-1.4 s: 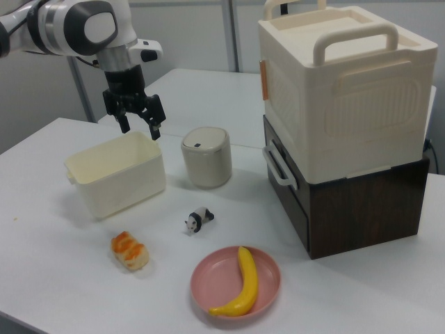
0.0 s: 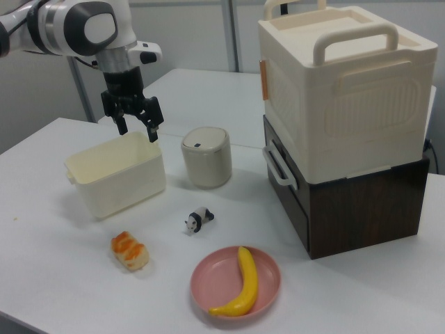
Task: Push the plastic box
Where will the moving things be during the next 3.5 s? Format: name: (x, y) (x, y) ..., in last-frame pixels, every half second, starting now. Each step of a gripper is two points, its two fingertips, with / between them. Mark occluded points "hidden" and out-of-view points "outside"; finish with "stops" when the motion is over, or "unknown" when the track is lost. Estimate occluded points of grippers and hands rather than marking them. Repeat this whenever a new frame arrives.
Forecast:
cream plastic box: (118, 174) (118, 174) (118, 174) (118, 174) (117, 173) (116, 172) (115, 170) (112, 165)
gripper: (154, 140)/(126, 134) (153, 141)/(125, 135) (152, 142)/(125, 135) (151, 142)/(123, 136) (138, 147)/(109, 144) (144, 163)/(111, 169) (141, 173)/(110, 183) (133, 165)/(104, 177)

